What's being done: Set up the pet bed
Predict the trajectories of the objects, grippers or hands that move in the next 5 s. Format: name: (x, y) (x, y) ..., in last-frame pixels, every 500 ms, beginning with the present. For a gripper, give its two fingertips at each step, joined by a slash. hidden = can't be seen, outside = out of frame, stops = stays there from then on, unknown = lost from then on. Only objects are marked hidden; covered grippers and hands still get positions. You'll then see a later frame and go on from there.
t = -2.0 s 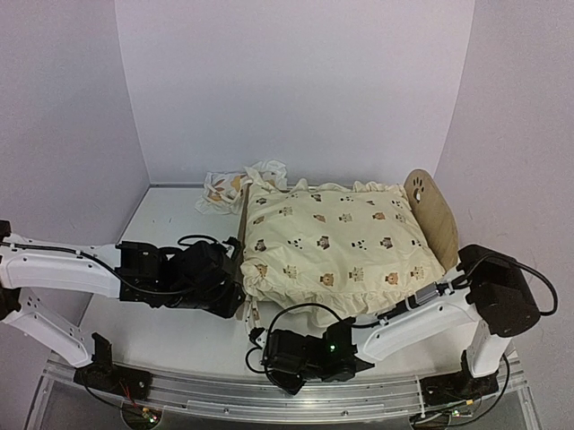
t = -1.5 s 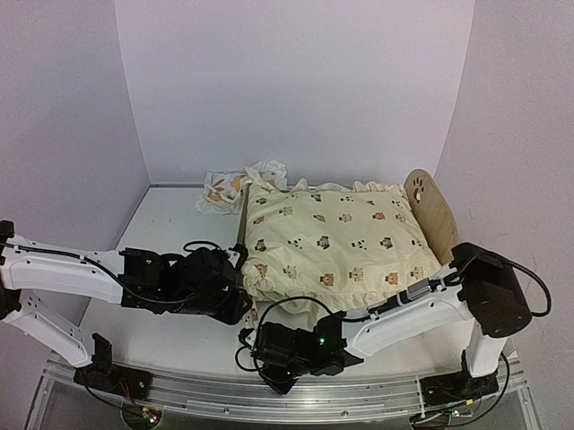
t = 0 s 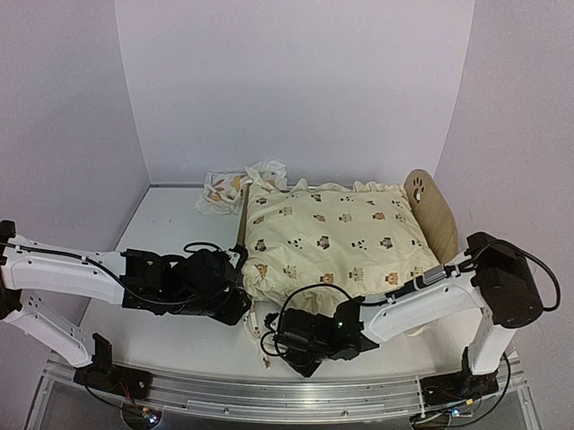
robot's left gripper: (238, 303)/(250, 306) (238, 303)/(249, 306) (236, 303)/(247, 307) (234, 311)/(245, 315) (242, 316)/(253, 322) (232, 315)/(255, 325) (231, 298)/(254, 307) (241, 301)/(256, 307) (245, 305)/(257, 309) (252, 303)/(259, 305) (256, 301)/(256, 301)
robot's right gripper: (294, 357)/(298, 352) (287, 356)/(296, 347) (287, 350)/(287, 350) (293, 349)/(293, 349) (294, 342)/(294, 342) (288, 334)/(288, 334) (282, 326)/(282, 326) (280, 317)/(280, 317) (280, 311)/(280, 311) (282, 313)/(282, 313) (287, 313)/(287, 313)

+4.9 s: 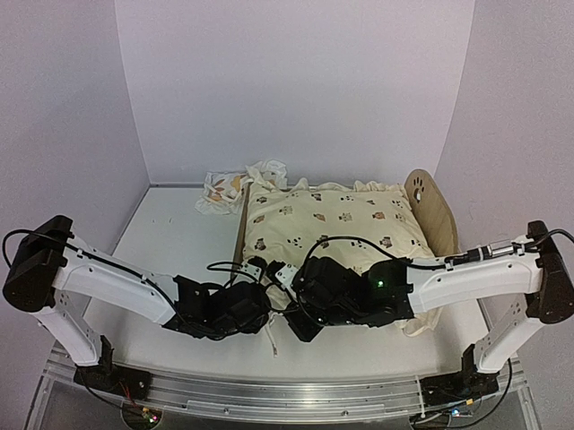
robot's left gripper: (256, 301)/(256, 301) (261, 296)/(261, 296) (256, 300)/(256, 300) (257, 300)/(257, 300) (254, 301)/(254, 301) (255, 299)/(256, 299) (251, 296)/(258, 298) (226, 289)/(250, 293) (211, 279)/(228, 280) (193, 274)/(208, 274) (204, 277)/(221, 282)
robot's right gripper: (286, 314)/(286, 314) (278, 310)/(278, 310) (278, 299)/(278, 299) (266, 300)/(266, 300) (258, 302)/(258, 302) (252, 295)/(252, 295) (245, 290)/(245, 290) (241, 289)/(241, 289) (233, 287)/(233, 287) stops

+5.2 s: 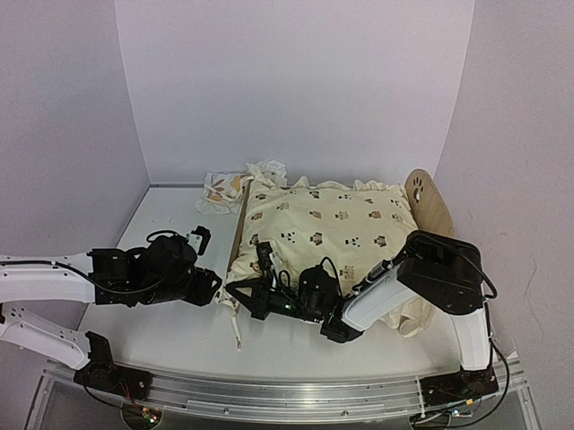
robot's left gripper: (204, 279)/(220, 283) (205, 287)/(221, 292) (208, 287)/(224, 294) (213, 284)/(225, 290) (224, 284)/(226, 285) (224, 278)/(224, 278) (224, 277)/(224, 277) (224, 277)/(224, 277) (224, 277)/(224, 277) (219, 267)/(219, 267) (236, 233)/(236, 233)
robot's right gripper: (229, 285)/(229, 285) (228, 284)/(228, 284) (228, 284)/(228, 284) (229, 283)/(229, 283) (229, 283)/(229, 283) (230, 292)/(235, 290) (239, 319)/(251, 311) (228, 336)/(240, 324) (232, 338)/(239, 331) (252, 338)/(252, 338) (252, 336)/(252, 336)

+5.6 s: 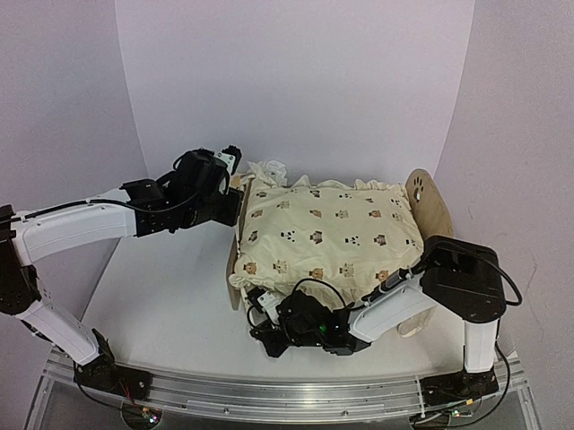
cream bear-print ruffled cushion: (331, 248) (330, 248) (329, 247) (329, 247) (329, 247) (329, 247) (328, 247) (318, 244) (291, 242) (270, 254) (268, 258)
wooden pet bed frame: (339, 245) (338, 244) (336, 243) (336, 243) (336, 243) (336, 243) (335, 242) (325, 239) (297, 237) (273, 247) (271, 252)
small white patterned pillow: (240, 188) (240, 188) (240, 188) (240, 188) (240, 188) (240, 188) (240, 188) (238, 187) (230, 185) stops
robot's left gripper: (235, 198)/(235, 198) (221, 193)/(221, 193) (211, 238)/(211, 238) (222, 293)/(224, 293) (209, 306)/(238, 311) (220, 240)/(254, 245) (215, 222)/(245, 224) (222, 230)/(240, 232) (194, 216)/(215, 216) (258, 228)/(285, 245) (298, 245)/(322, 269)
robot's right gripper: (252, 333)/(252, 333) (252, 322)/(252, 322) (247, 326)/(253, 321) (255, 340)/(267, 328) (302, 277)/(334, 255) (394, 204)/(436, 195) (425, 222)/(454, 220) (423, 223)/(428, 223) (390, 214)/(395, 214) (363, 218)/(368, 218) (368, 226)/(372, 225)

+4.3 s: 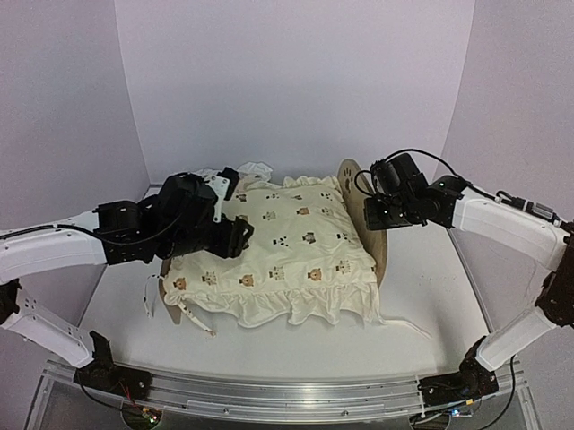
cream bear-print ruffled cushion: (272, 251) (267, 257) (269, 259) (278, 254) (285, 244) (269, 244) (257, 244) (257, 245) (255, 243) (252, 241) (248, 239)
wooden pet bed frame: (276, 245) (270, 251) (273, 253) (283, 250) (290, 240) (274, 239) (264, 242) stops
robot's left gripper: (226, 223)/(252, 232) (292, 232)/(318, 256) (277, 242)/(302, 259) (231, 237)/(259, 249) (303, 250)/(322, 274) (326, 250)/(341, 277) (334, 250)/(350, 286) (345, 254)/(358, 288) (336, 255)/(344, 272) (329, 250)/(330, 252) (310, 229)/(311, 230)
robot's right gripper: (368, 216)/(373, 216) (362, 226)/(372, 224) (374, 229)/(378, 228) (390, 234)/(394, 234) (389, 228)/(393, 228) (368, 220)/(372, 220) (344, 226)/(366, 222) (361, 228)/(396, 222) (385, 230)/(423, 224) (379, 254)/(404, 248) (357, 266)/(372, 261)

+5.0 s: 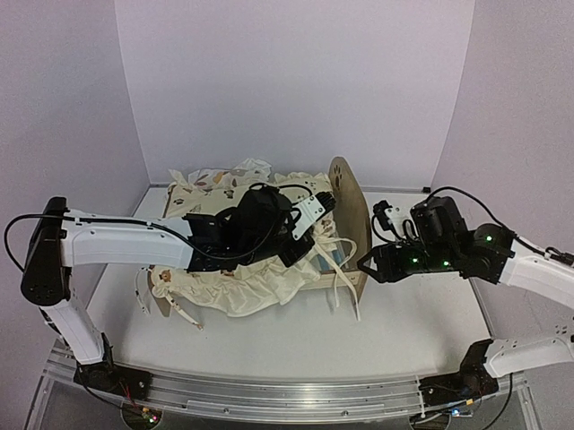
cream bear-print ruffled cushion: (248, 239) (245, 238) (243, 238) (242, 237) (243, 237) (245, 238) (249, 240) (255, 240) (259, 240) stops
robot's left gripper: (311, 229)/(311, 230) (307, 227)/(308, 227) (299, 218)/(300, 219) (295, 217)/(296, 218) (297, 217)/(298, 218) (306, 226)/(307, 226) (318, 227)/(318, 228) (331, 225)/(331, 226) (341, 228)/(342, 229) (340, 233)/(341, 233) (331, 237)/(343, 246)
robot's right gripper: (359, 265)/(374, 260) (338, 252)/(355, 246) (325, 246)/(344, 236) (327, 246)/(327, 246) (335, 212)/(335, 211) (347, 203)/(348, 203) (342, 224)/(359, 213) (362, 232)/(390, 221) (377, 254)/(398, 248) (374, 277)/(394, 272) (361, 253)/(385, 246)

